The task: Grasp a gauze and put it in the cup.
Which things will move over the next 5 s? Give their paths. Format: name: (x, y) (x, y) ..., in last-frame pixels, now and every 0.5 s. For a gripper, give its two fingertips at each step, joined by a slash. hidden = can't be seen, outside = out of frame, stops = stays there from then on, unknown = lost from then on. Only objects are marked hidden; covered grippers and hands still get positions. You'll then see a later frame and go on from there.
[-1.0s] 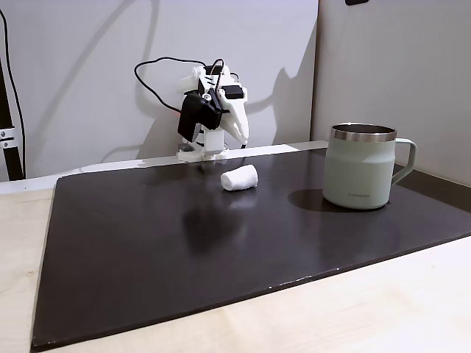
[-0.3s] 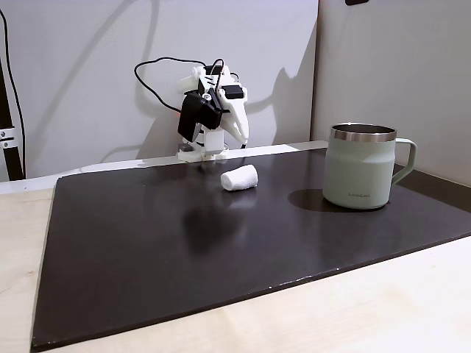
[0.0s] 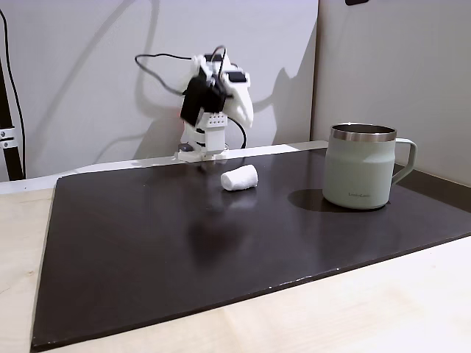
white gauze roll: (239, 178) (239, 178) (239, 178) (239, 178) (239, 178) (239, 177) (237, 176) (237, 155) (242, 109) (261, 84) (308, 90)
white robot gripper: (250, 127)/(246, 128) (244, 94)/(239, 99) (246, 99)/(232, 104) (249, 127)/(228, 127) (249, 163)/(227, 156) (248, 181)/(229, 172) (245, 183)/(232, 176) (245, 164)/(234, 159) (249, 117)/(239, 114) (271, 91)/(258, 90) (322, 96)/(305, 97)

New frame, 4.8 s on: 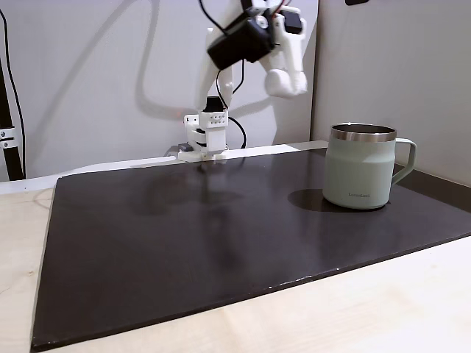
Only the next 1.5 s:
white gauze roll: (286, 83) (341, 100) (364, 104) hidden
white robot gripper: (298, 90)/(283, 90) (357, 105)/(338, 107) (380, 110)/(361, 112) (392, 96)/(362, 112)

